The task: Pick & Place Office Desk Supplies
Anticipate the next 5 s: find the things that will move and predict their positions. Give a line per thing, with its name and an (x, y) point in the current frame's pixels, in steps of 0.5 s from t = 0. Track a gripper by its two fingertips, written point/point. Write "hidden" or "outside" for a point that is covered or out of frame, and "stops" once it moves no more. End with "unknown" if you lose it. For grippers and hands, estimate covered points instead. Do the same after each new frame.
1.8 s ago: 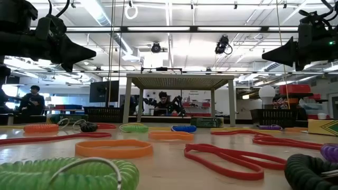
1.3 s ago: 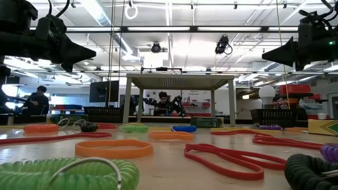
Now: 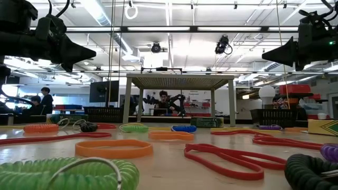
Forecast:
black plastic basket: (274, 118) (274, 118) (274, 118) (274, 118) (274, 118) (273, 118) (272, 112) (264, 80) (218, 59) (180, 62) (166, 65)
robot's right gripper: (261, 57)/(262, 57) (266, 24)/(266, 25) (262, 63)/(262, 63) (293, 94)/(298, 95) (284, 102)/(293, 102) (285, 115)/(295, 115) (287, 113)/(288, 113) (272, 74)/(273, 74) (220, 51)/(220, 51) (172, 57)/(172, 57) (165, 63)/(165, 63)

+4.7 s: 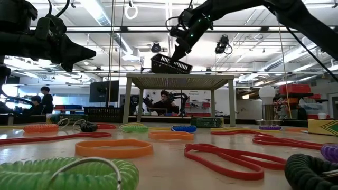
black plastic basket: (171, 65) (164, 67) (161, 69) (161, 71) (161, 71) (161, 71) (161, 71) (161, 72) (160, 73) (157, 73) (156, 74)
robot's right gripper: (170, 62)/(170, 62) (161, 65)/(161, 65) (156, 65)/(156, 65) (157, 60)/(158, 59) (161, 59)/(161, 59) (160, 57)/(161, 58) (162, 59)/(162, 60) (161, 68)/(162, 69) (154, 64)/(154, 64) (153, 70)/(153, 70) (154, 70)/(154, 70)

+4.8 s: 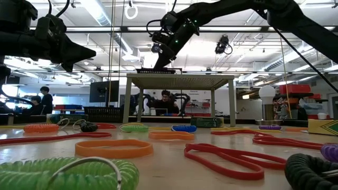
robot's left gripper: (95, 55)/(95, 54) (95, 55)/(95, 54) (95, 55)/(95, 54) (95, 55)/(95, 54) (95, 55)/(95, 54) (95, 55)/(95, 54) (95, 55)/(95, 54) (95, 55)/(95, 54) (95, 37)/(95, 36) (92, 21)/(92, 20) (95, 34)/(95, 34)
robot's right gripper: (154, 70)/(154, 70) (154, 71)/(155, 71) (156, 70)/(156, 70) (156, 70)/(156, 70) (153, 69)/(154, 69) (151, 66)/(153, 65) (160, 54)/(160, 54) (153, 54)/(153, 54) (190, 57)/(190, 57) (192, 61)/(192, 62) (194, 54)/(195, 54)

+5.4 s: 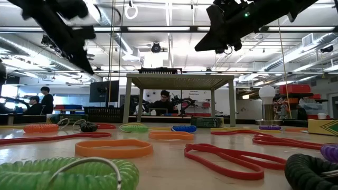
black plastic basket: (104, 115) (100, 110) (96, 106) (92, 101) (89, 52) (119, 38) (149, 73) (156, 107) stops
robot's left gripper: (94, 77)/(94, 78) (105, 97)/(105, 100) (99, 111)/(99, 113) (87, 94)/(87, 94) (83, 42)/(83, 41) (100, 27)/(100, 26) (129, 78)/(127, 79) (135, 95)/(129, 99) (115, 57)/(111, 58) (101, 42)/(100, 42) (102, 53)/(102, 53)
robot's right gripper: (195, 49)/(195, 49) (195, 48)/(195, 48) (196, 49)/(196, 49) (195, 45)/(195, 45) (195, 45)/(195, 45) (195, 45)/(195, 45) (195, 45)/(195, 45) (195, 45)/(195, 45) (192, 42)/(193, 43) (183, 40)/(183, 41) (170, 68)/(168, 70)

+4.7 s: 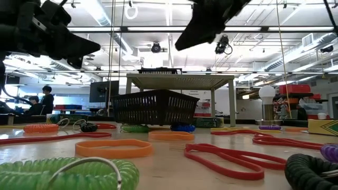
black plastic basket: (155, 108) (155, 108) (149, 109) (196, 112) (208, 111) (206, 108) (194, 109) (182, 110) (174, 109) (185, 94) (197, 80)
blue coil keychain: (183, 128) (183, 128) (187, 128) (195, 132) (196, 131) (194, 129) hidden hidden hidden hidden hidden
orange rubber band: (171, 136) (171, 136) (172, 136) (195, 136) (198, 135) (194, 134) (193, 134) stops
robot's left gripper: (99, 46)/(99, 46) (102, 56)/(102, 55) (102, 59)/(102, 58) stops
robot's right gripper: (176, 48)/(176, 51) (175, 82)/(170, 83) (182, 105)/(180, 104) (224, 111)/(218, 109) (242, 80)/(226, 77) (244, 108)/(230, 103) (240, 105)/(223, 97) (220, 106)/(208, 98) (202, 97)/(200, 96) (189, 13)/(188, 13) (208, 53)/(208, 52)

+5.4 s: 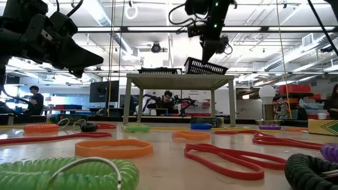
black plastic basket: (205, 69) (202, 71) (200, 73) stops
robot's left gripper: (102, 60)/(102, 60) (102, 60)/(102, 59) (102, 60)/(102, 59) (103, 61)/(103, 61) (109, 60)/(109, 60) (129, 40)/(129, 40) (155, 60)/(155, 60) (157, 71)/(157, 71) (158, 73)/(158, 73) (160, 72)/(161, 72) (147, 58)/(147, 58)
robot's right gripper: (203, 65)/(203, 64) (196, 66)/(196, 65) (192, 65)/(193, 63) (202, 60)/(202, 60) (195, 66)/(195, 66) (195, 44)/(195, 44) (194, 42)/(194, 42) (194, 42)/(194, 42) (195, 42)/(195, 42) (195, 42)/(195, 42) (217, 58)/(217, 58)

